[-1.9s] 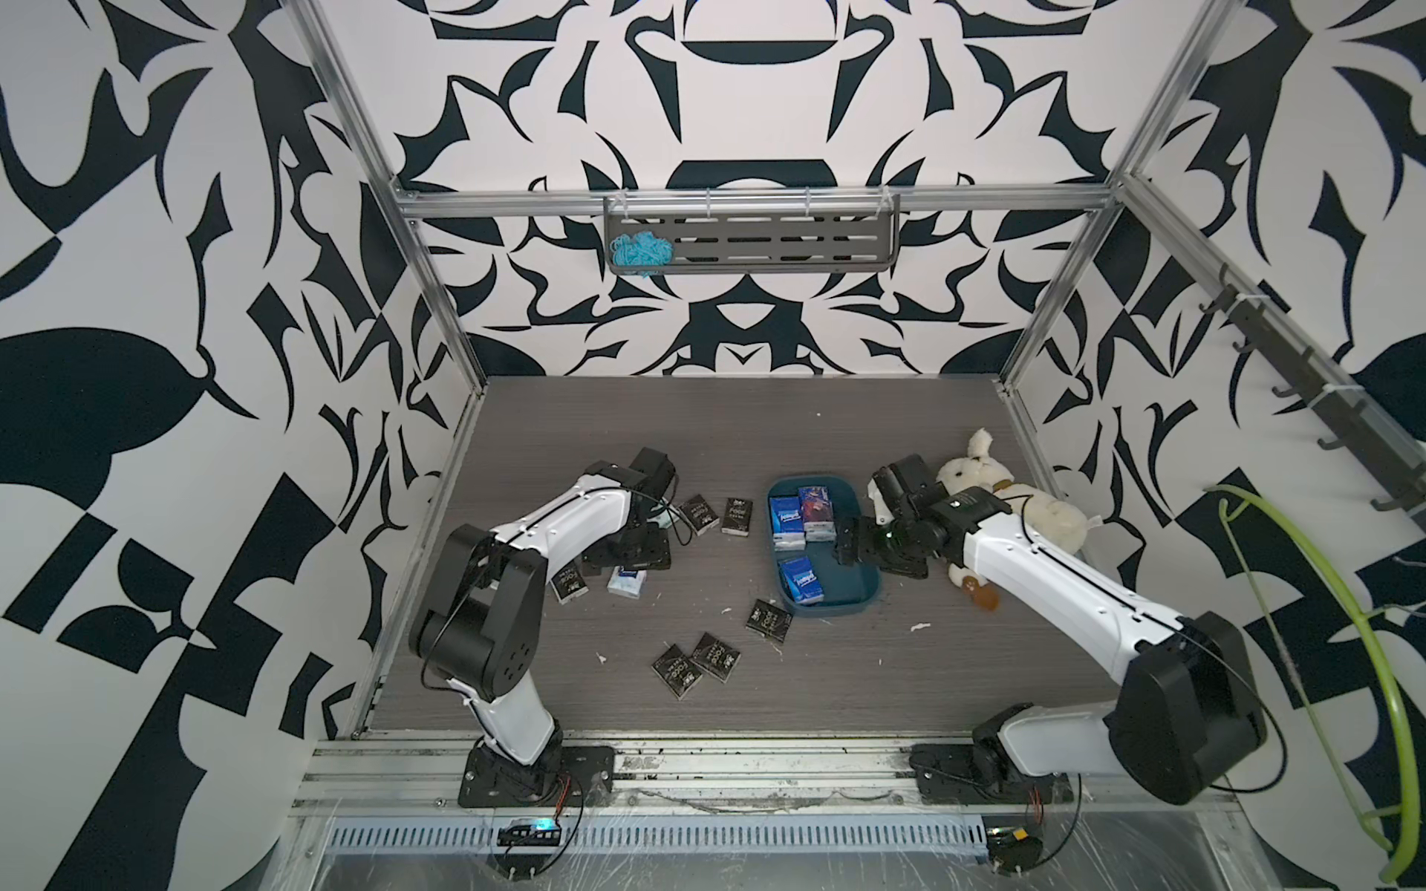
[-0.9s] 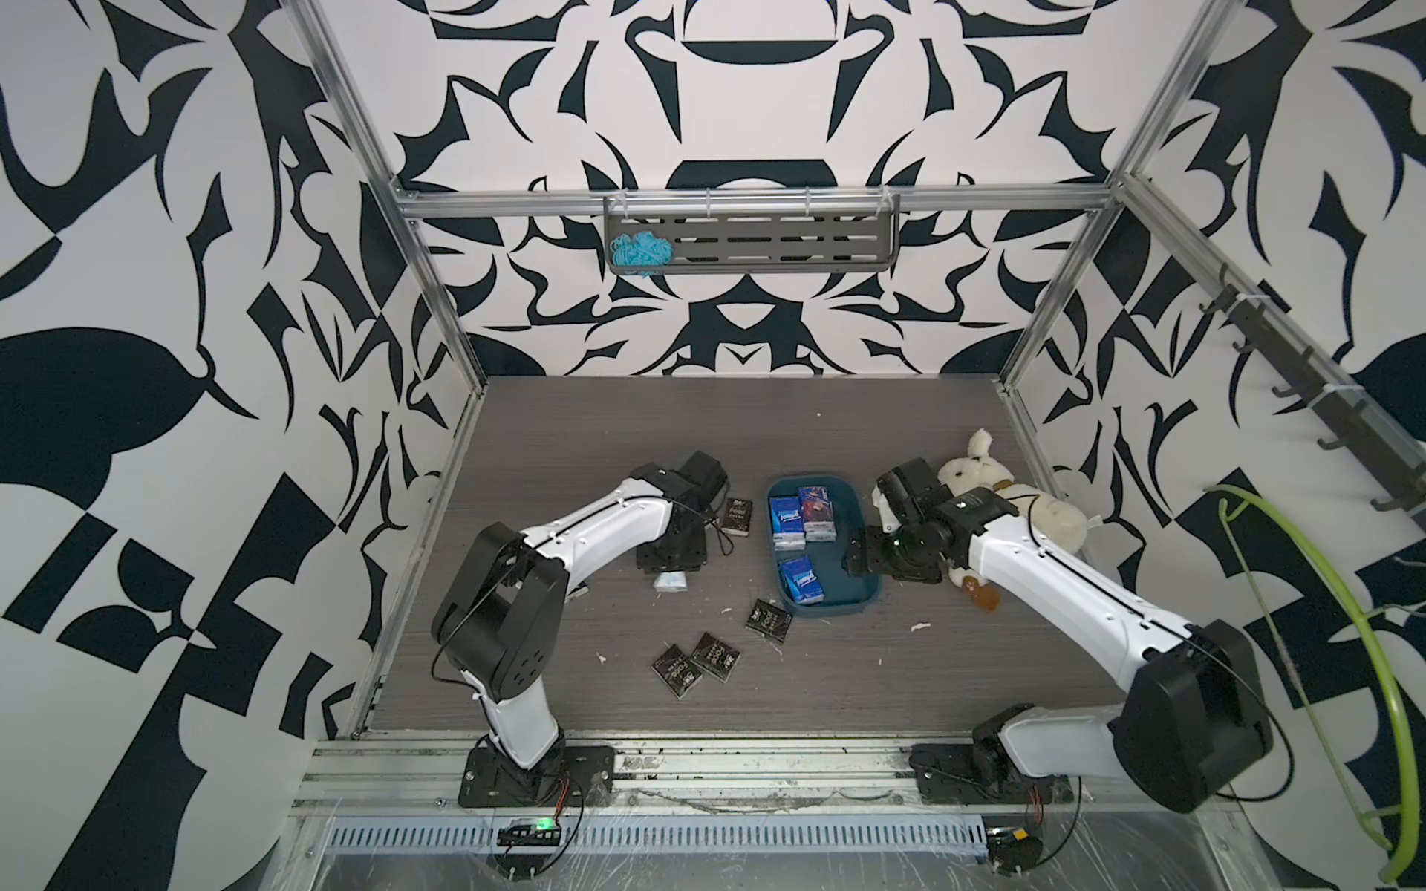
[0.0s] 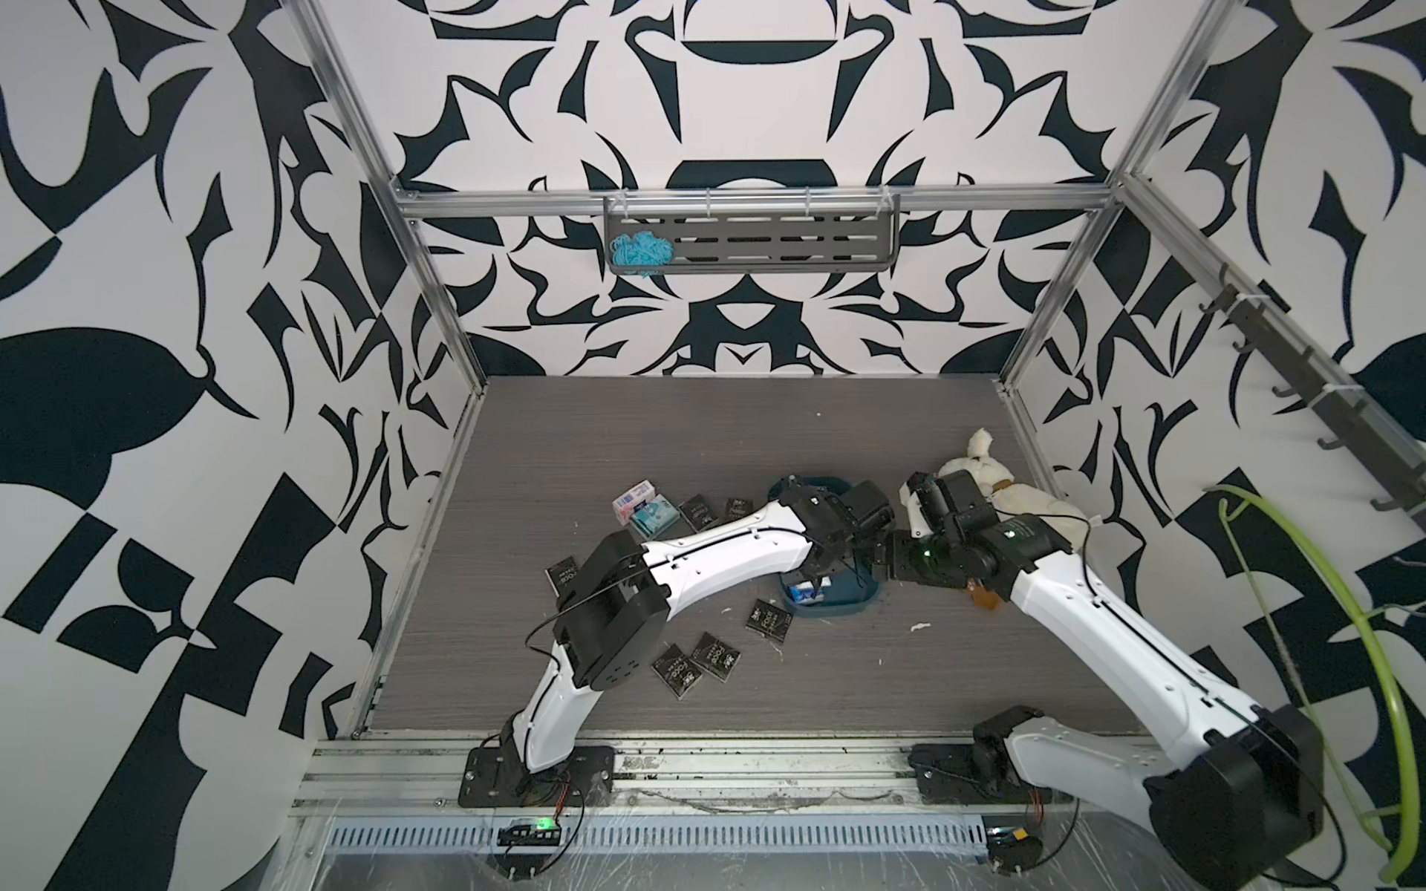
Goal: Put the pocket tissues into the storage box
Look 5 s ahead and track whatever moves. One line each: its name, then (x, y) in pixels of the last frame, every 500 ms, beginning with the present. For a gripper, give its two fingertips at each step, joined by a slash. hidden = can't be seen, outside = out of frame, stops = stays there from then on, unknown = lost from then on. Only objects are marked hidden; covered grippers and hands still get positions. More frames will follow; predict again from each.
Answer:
pink tissue pack: (635, 501) (635, 501) (635, 501) (635, 501) (633, 503) (631, 506) (632, 508) (648, 516) (671, 526) hidden hidden
robot's left gripper: (797, 564)/(822, 557) (781, 564)/(812, 557) (772, 551)/(818, 542) (672, 493)/(721, 486) (623, 490)/(668, 491) (609, 491)/(653, 495) (631, 497)/(648, 498) (630, 482)/(644, 480) (722, 541)/(737, 534) (764, 553)/(779, 546) (774, 552)/(788, 544)
robot's right gripper: (863, 560)/(914, 567) (866, 562)/(917, 569) (862, 564)/(912, 572) (838, 544)/(884, 555) (828, 532)/(873, 544) (830, 529)/(876, 541) (834, 530)/(880, 542) (814, 535)/(858, 543) (762, 572)/(807, 569) (762, 586)/(801, 584) (773, 576)/(810, 574)

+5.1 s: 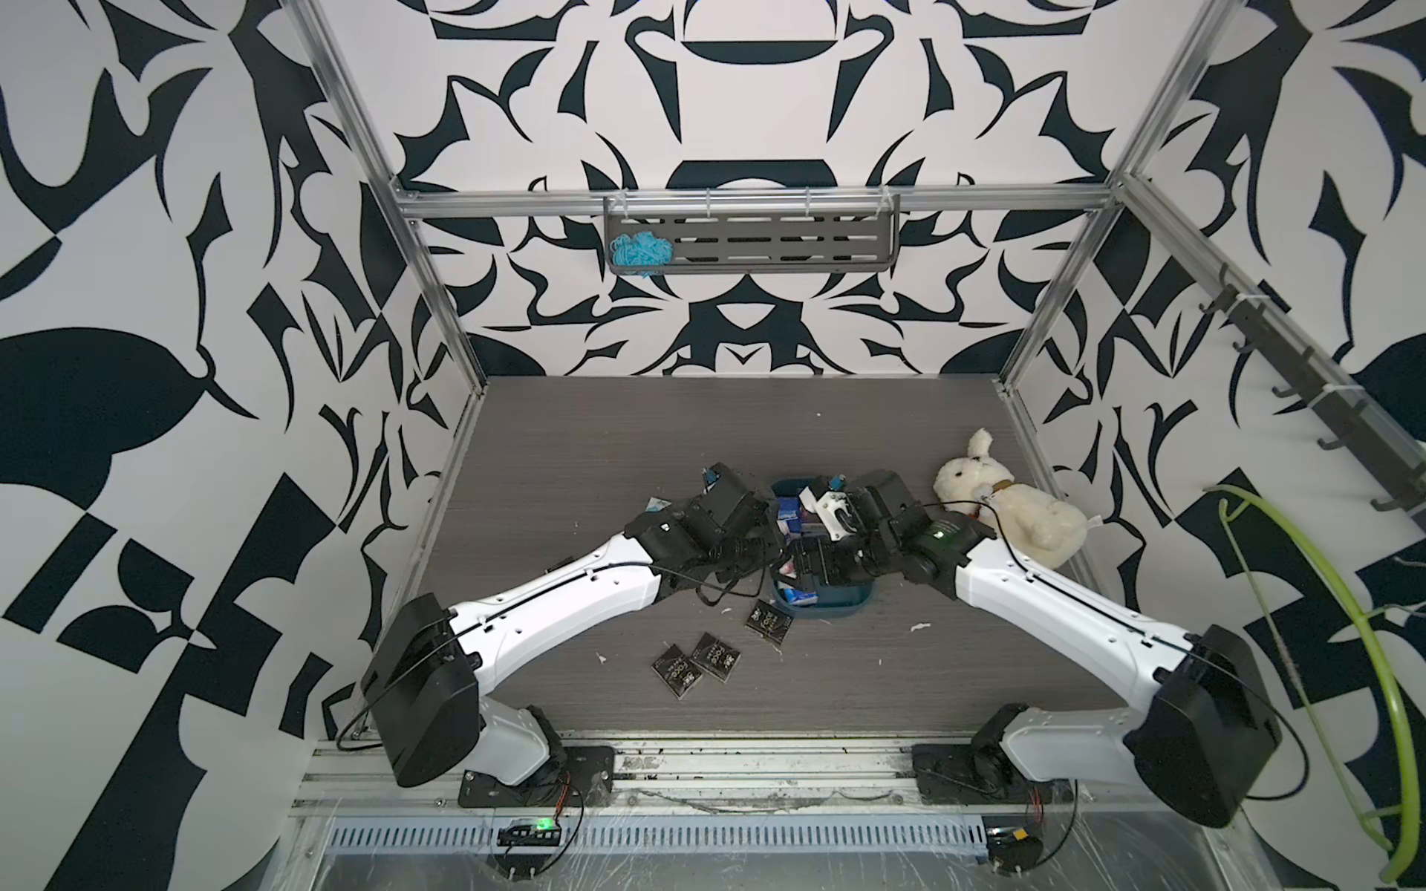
pink tissue pack: hidden (778, 570) (781, 568) (787, 564) (791, 560) (799, 508) (811, 507) (809, 521) (816, 536) (824, 551) (830, 564)
robot's left gripper: (773, 551)/(788, 543) (768, 549)/(782, 541) (769, 550)/(784, 544) (780, 547)/(794, 540) (775, 548)/(807, 533) (688, 519)/(735, 487) (670, 512)/(719, 488) (654, 504)/(703, 478) (649, 511)/(698, 485) (641, 519)/(691, 491) (640, 522)/(689, 493)
robot's right gripper: (771, 575)/(806, 573) (761, 578)/(794, 578) (761, 580)/(791, 576) (761, 574)/(782, 563) (769, 568)/(780, 562) (784, 534)/(801, 530) (809, 555)/(828, 553) (806, 568)/(828, 563) (798, 562)/(833, 555) (804, 556)/(829, 550) (818, 567)/(839, 561)

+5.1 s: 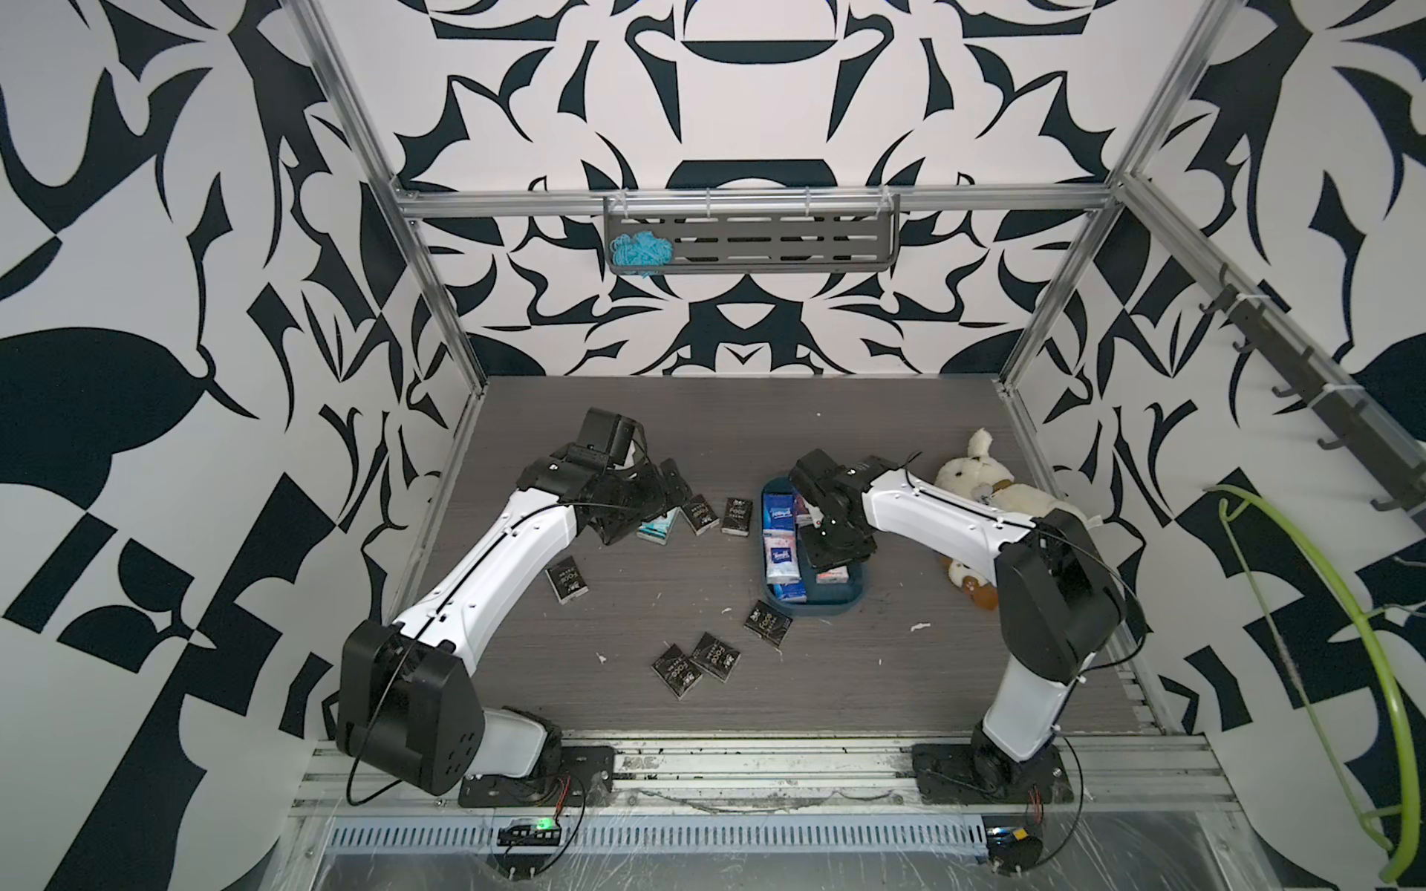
teal tissue pack: (657, 521) (657, 521) (657, 521) hidden hidden (652, 525) (651, 528) (664, 530) (730, 547) (776, 557) (821, 567)
robot's left gripper: (641, 521)/(690, 493) (642, 522)/(692, 496) (635, 525)/(686, 500) (630, 536)/(683, 517) (646, 529)/(701, 532) (637, 512)/(686, 523) (646, 518)/(673, 523) (650, 516)/(673, 517) (729, 540)/(757, 538) (815, 544)/(844, 541) (813, 549)/(841, 548)
robot's right gripper: (814, 566)/(836, 561) (817, 557)/(826, 555) (826, 564)/(832, 563) (797, 555)/(803, 555) (813, 532)/(833, 531) (838, 548)/(874, 548) (865, 544)/(902, 550) (866, 545)/(903, 550) (876, 560)/(913, 565) (888, 564)/(927, 571) (892, 563)/(930, 570)

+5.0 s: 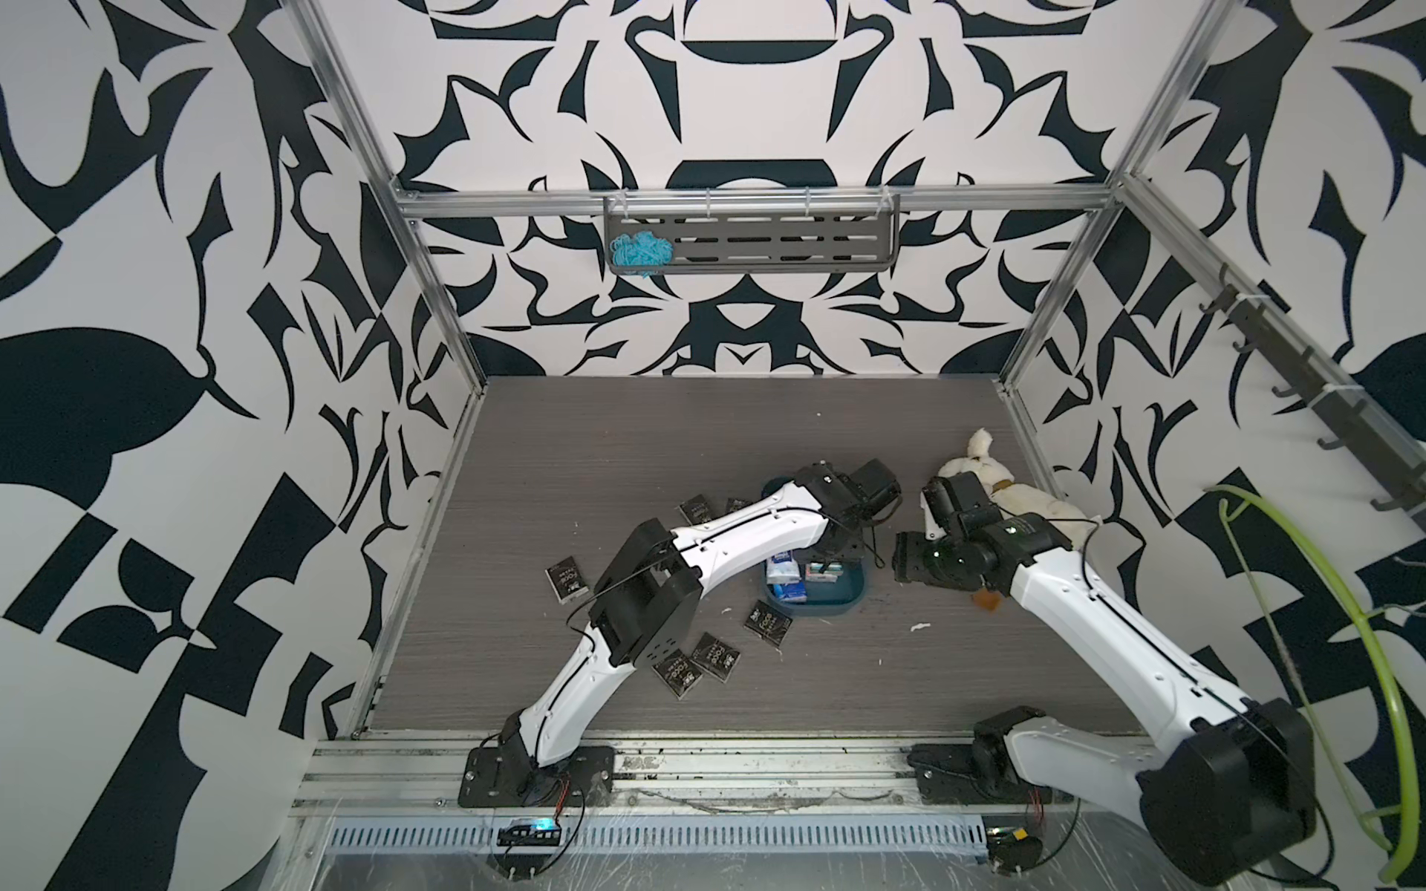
teal tissue pack: (824, 568) (827, 561) (830, 554) (831, 552) (831, 552) (822, 550) (813, 548) hidden hidden (811, 537) (811, 537)
robot's left gripper: (812, 550)/(840, 549) (812, 547)/(854, 549) (769, 523)/(817, 523) (691, 525)/(737, 519) (668, 529)/(715, 522) (645, 533)/(692, 523) (629, 527)/(677, 516) (615, 542)/(673, 523) (599, 563)/(652, 536) (597, 577)/(648, 546) (593, 587)/(643, 555)
robot's right gripper: (892, 564)/(930, 570) (896, 569)/(934, 574) (892, 565)/(901, 566) (860, 554)/(860, 554) (855, 559)/(855, 559) (841, 556)/(841, 556) (825, 552)/(825, 552) (830, 538)/(834, 537) (774, 610)/(786, 603) (761, 652)/(787, 629) (753, 643)/(778, 617)

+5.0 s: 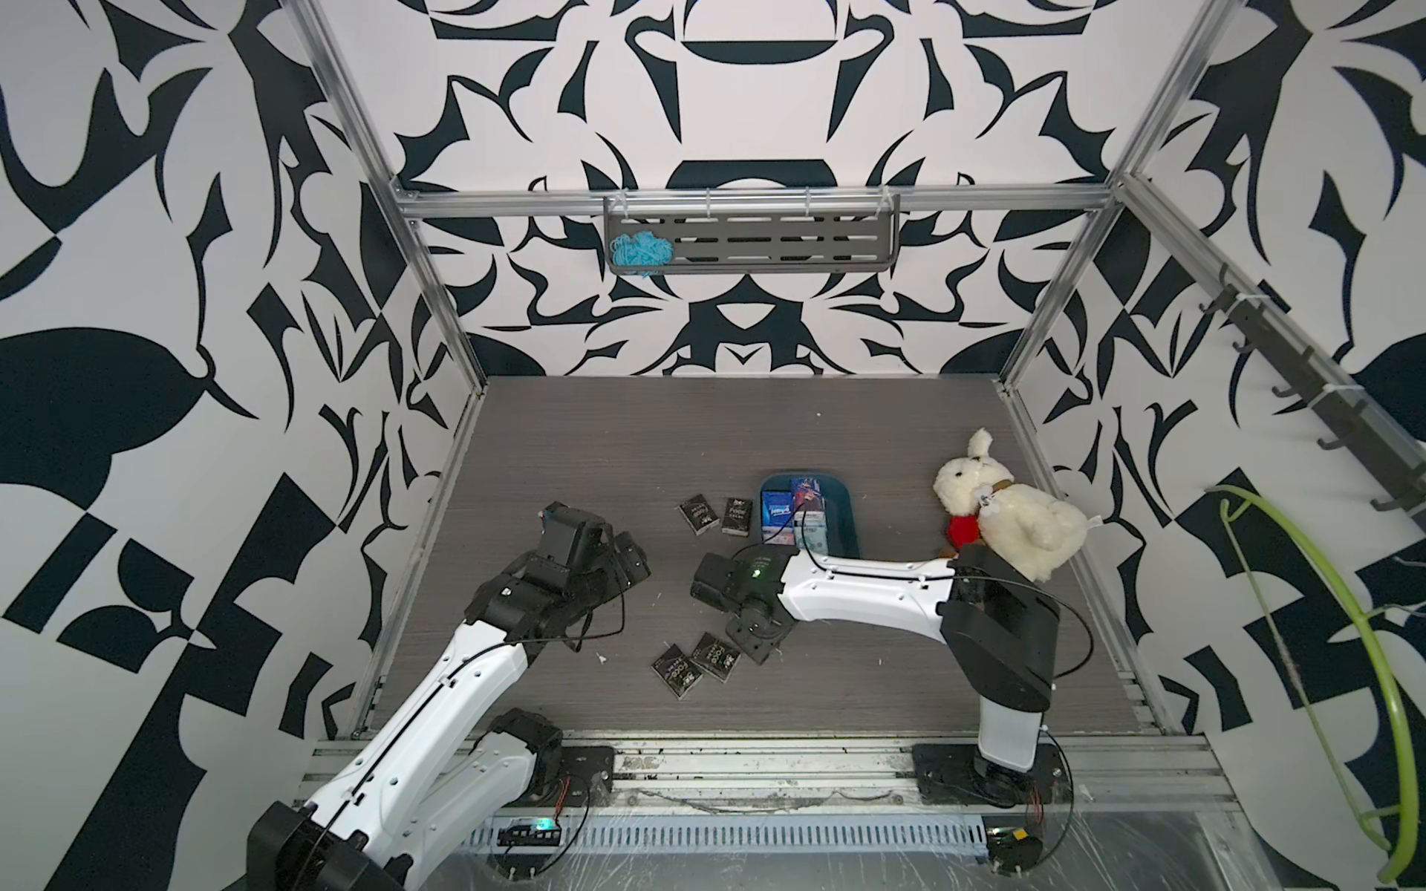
black tissue pack: hidden hidden (757, 630) (774, 584) (824, 527) hidden hidden hidden hidden (833, 515) (833, 515)
robot's left gripper: (593, 587)/(643, 555) (593, 587)/(643, 555) (592, 587)/(643, 555) (615, 573)/(664, 545) (640, 557)/(687, 530) (651, 530)/(697, 504) (650, 524)/(697, 500) (644, 530)/(692, 506) (627, 579)/(675, 550) (621, 588)/(668, 557) (613, 593)/(661, 562)
robot's right gripper: (753, 643)/(778, 617) (757, 637)/(774, 616) (750, 635)/(759, 627) (753, 597)/(762, 594) (828, 519)/(836, 522) (817, 492)/(824, 494) (815, 492)/(837, 495) (795, 504)/(824, 499) (733, 622)/(761, 604) (710, 673)/(739, 643) (704, 673)/(731, 640)

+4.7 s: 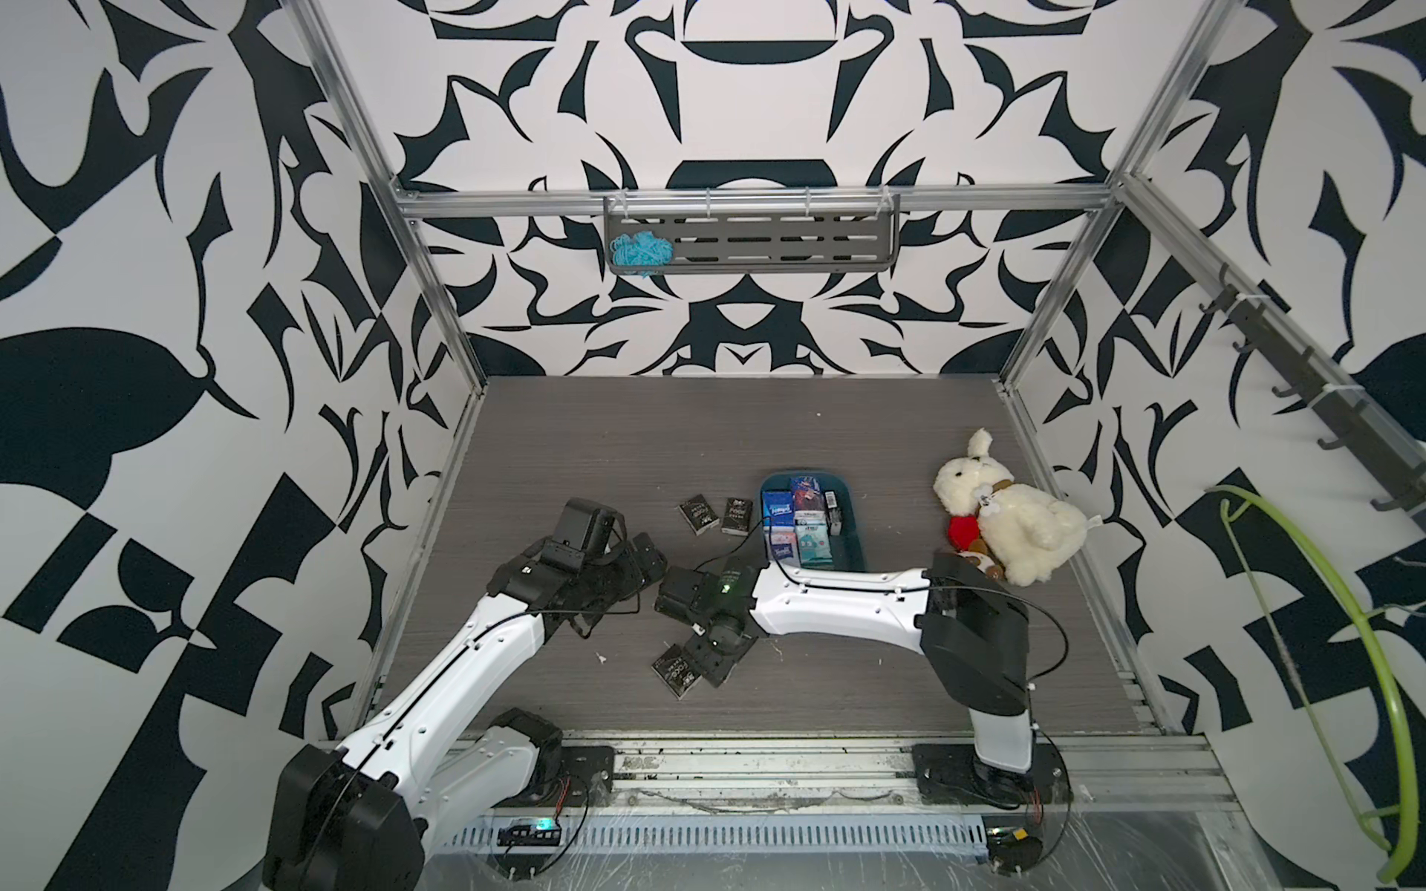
black tissue pack: (715, 655) (715, 655) (715, 650) (800, 580) (844, 558) (849, 560) (846, 558) (844, 557) hidden hidden hidden
robot's left gripper: (618, 593)/(665, 561) (611, 594)/(660, 562) (614, 596)/(662, 564) (641, 565)/(687, 535) (649, 554)/(694, 525) (660, 535)/(703, 506) (651, 544)/(697, 516) (627, 568)/(677, 543) (609, 578)/(658, 549) (598, 583)/(645, 550) (599, 584)/(645, 549)
robot's right gripper: (704, 669)/(733, 638) (707, 669)/(726, 644) (717, 647)/(724, 640) (785, 568)/(793, 565) (847, 551)/(855, 549) (830, 547)/(846, 543) (821, 532)/(846, 528) (734, 527)/(759, 521) (678, 507)/(715, 498) (671, 519)/(705, 505) (681, 511)/(697, 504)

